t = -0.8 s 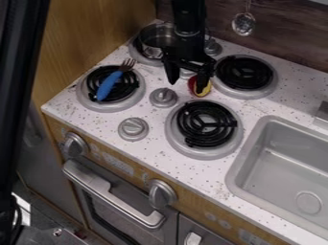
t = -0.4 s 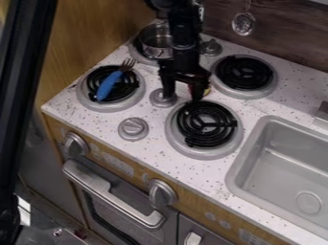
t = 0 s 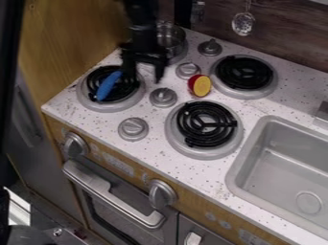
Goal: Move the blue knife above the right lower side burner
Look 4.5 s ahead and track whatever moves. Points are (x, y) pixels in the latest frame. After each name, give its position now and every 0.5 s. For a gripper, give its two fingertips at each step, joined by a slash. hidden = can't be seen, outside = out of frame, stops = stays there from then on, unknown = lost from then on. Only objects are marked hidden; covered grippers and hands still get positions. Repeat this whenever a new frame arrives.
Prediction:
blue-handled fork: (114, 80) (113, 80) (113, 80) (113, 80) (113, 80) (115, 79) (129, 74) (149, 77) (186, 113) (201, 121)
black robot gripper: (129, 79)/(157, 83) (106, 66)/(133, 71) (97, 68)/(124, 73) (95, 74)/(121, 79) (93, 86)/(118, 91) (101, 87)/(120, 90) (118, 81)/(135, 84) (138, 82)/(154, 86) (175, 116)/(190, 124) (188, 123)/(207, 132)

